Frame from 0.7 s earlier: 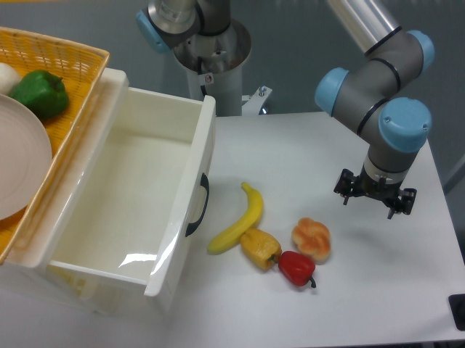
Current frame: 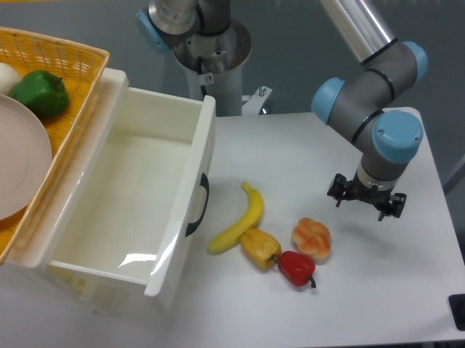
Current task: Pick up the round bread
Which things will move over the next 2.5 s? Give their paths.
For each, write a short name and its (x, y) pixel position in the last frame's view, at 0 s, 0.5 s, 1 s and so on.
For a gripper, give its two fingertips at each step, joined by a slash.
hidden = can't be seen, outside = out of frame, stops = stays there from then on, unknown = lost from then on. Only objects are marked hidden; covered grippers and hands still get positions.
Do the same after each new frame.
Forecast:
round bread roll: (312, 239) (312, 239) (312, 239) (312, 239) (317, 241) (329, 241)
gripper: (380, 217)/(341, 204) (371, 218)/(332, 211) (350, 232)/(312, 223) (331, 239)/(294, 231) (312, 237)/(312, 237) (322, 230)/(322, 230)

